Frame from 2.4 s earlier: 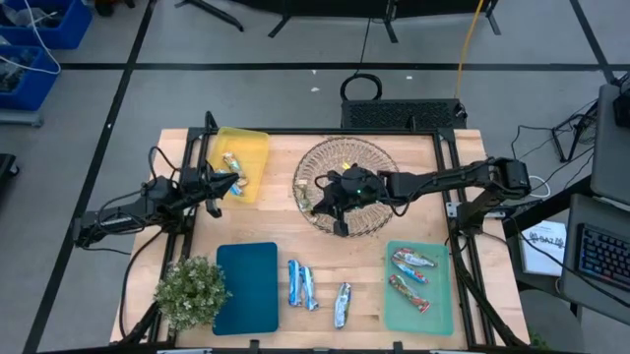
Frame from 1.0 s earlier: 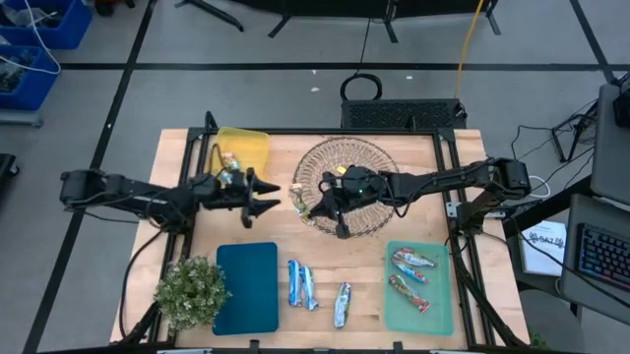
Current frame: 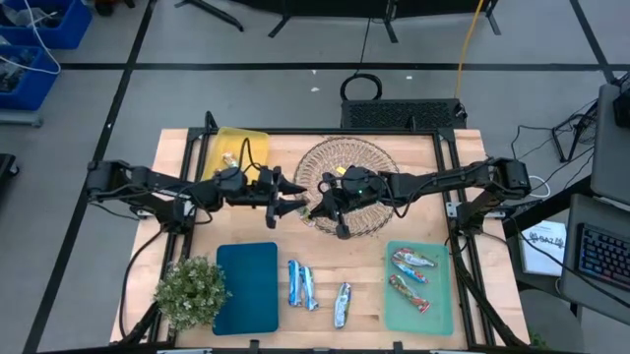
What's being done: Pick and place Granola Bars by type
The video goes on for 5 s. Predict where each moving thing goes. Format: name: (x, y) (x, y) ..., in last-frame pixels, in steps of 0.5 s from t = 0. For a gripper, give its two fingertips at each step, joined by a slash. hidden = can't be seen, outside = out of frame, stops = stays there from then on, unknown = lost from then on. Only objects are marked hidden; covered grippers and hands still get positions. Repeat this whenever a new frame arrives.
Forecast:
green and silver granola bar: (300, 204) (300, 204) (297, 202) (297, 200) (296, 200) (291, 198) (285, 196) (259, 178) (246, 173) (241, 173) (239, 172)
robot's left gripper: (307, 191)/(306, 203) (306, 198)/(305, 209) (295, 187)/(295, 199) (295, 184)/(296, 196) (295, 190)/(295, 192) (295, 191)/(295, 191) (285, 182)/(285, 182) (258, 165)/(258, 165) (246, 161)/(246, 161) (240, 161)/(240, 161) (238, 158)/(238, 158)
robot's right gripper: (308, 214)/(308, 214) (308, 214)/(308, 214) (305, 206)/(305, 206) (304, 202)/(304, 202) (304, 199)/(304, 199) (304, 200)/(304, 199) (313, 197)/(314, 182) (333, 198)/(334, 182) (358, 195)/(359, 180) (378, 197)/(380, 182) (383, 200)/(384, 185)

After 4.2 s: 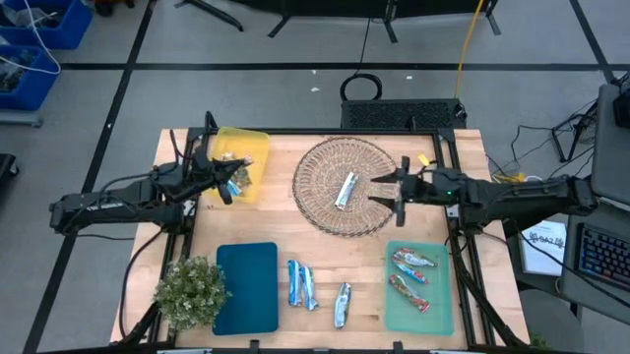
robot's left gripper: (243, 161)/(243, 161) (239, 160)/(239, 160) (238, 159)/(238, 159) (235, 159)/(235, 159) (236, 164)/(236, 164) (236, 163)/(236, 163) (235, 163)/(236, 163) (230, 160)/(235, 162) (243, 163)/(246, 170) (262, 172)/(264, 180) (306, 178)/(308, 189)
robot's right gripper: (368, 195)/(370, 180) (382, 198)/(383, 183) (382, 201)/(384, 187) (385, 201)/(387, 187) (388, 201)/(389, 187) stops

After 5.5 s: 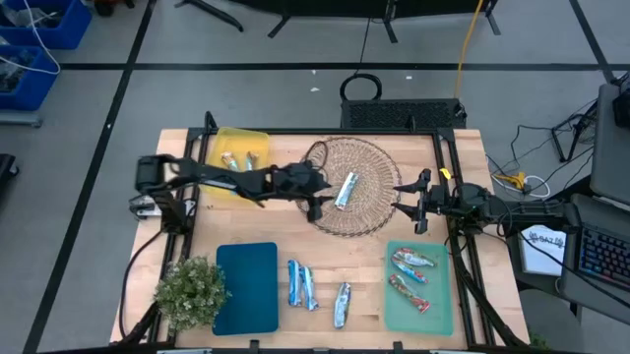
robot's left gripper: (331, 187)/(333, 197) (345, 194)/(347, 204) (335, 190)/(341, 198) (333, 198)/(338, 205) (333, 194)/(339, 202) (336, 198)/(337, 200) (338, 198)/(338, 198) (337, 193)/(337, 194) (331, 195)/(338, 205) (328, 188)/(337, 200) (323, 182)/(330, 193)

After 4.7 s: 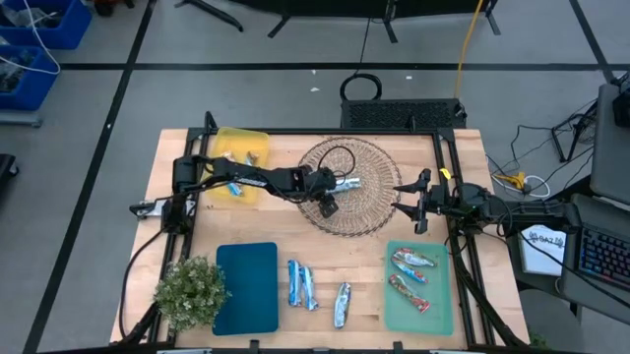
light blue and silver granola bar: (342, 186) (342, 186) (343, 191) (345, 191) (295, 169) (241, 158) (234, 162) (237, 164) stops
robot's left gripper: (324, 185)/(331, 196) (322, 178)/(329, 190) (324, 189)/(327, 195) (328, 183)/(328, 185) (278, 165)/(279, 166) (227, 162)/(228, 162) (214, 169)/(217, 170) (229, 166)/(234, 167) (230, 170)/(236, 171) (222, 157)/(238, 162) (261, 181)/(262, 199)

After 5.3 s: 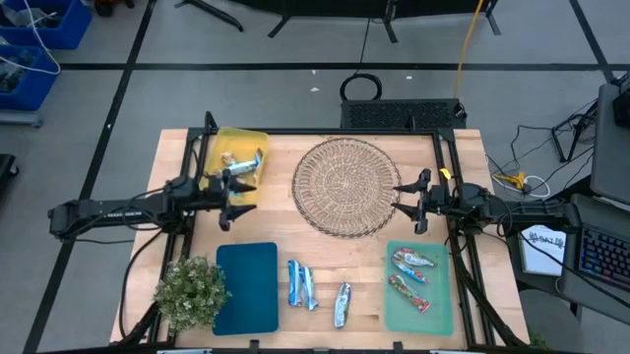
blue and silver granola bar: (343, 305) (343, 305) (343, 305) (343, 305) (343, 305) (343, 305) (338, 301) (332, 293) (325, 287) (322, 283) (322, 277)
robot's left gripper: (257, 189)/(257, 206) (257, 200)/(252, 218) stops
robot's right gripper: (392, 203)/(393, 189) (393, 201)/(395, 187) (397, 199)/(396, 187) (374, 225)/(372, 212) (354, 277)/(351, 262) (349, 300)/(347, 286) (345, 296)/(344, 282) (340, 281)/(339, 273) (334, 270)/(334, 270) (330, 257)/(330, 257) (324, 261)/(324, 261)

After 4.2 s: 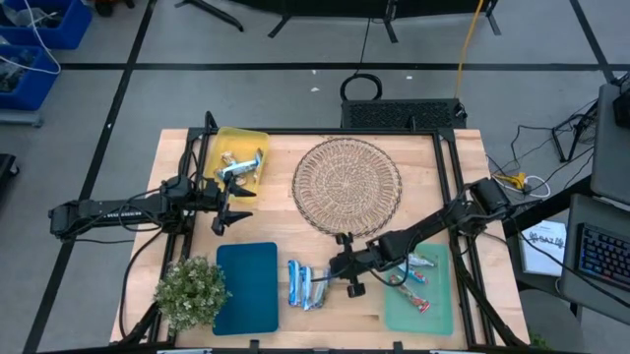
blue and silver granola bar: (322, 286) (322, 281) (322, 275) (322, 269) (322, 269) (324, 267) (321, 265) (319, 263) (302, 268) (277, 273) (265, 273)
robot's right gripper: (332, 269)/(332, 269) (327, 255)/(327, 255) (325, 268)/(325, 268) (329, 275)/(325, 258) (327, 271)/(325, 260) (326, 265)/(326, 265) (319, 261)/(319, 261) (314, 254)/(314, 254) (306, 260)/(306, 260) (275, 274)/(275, 274) (264, 270)/(264, 270)

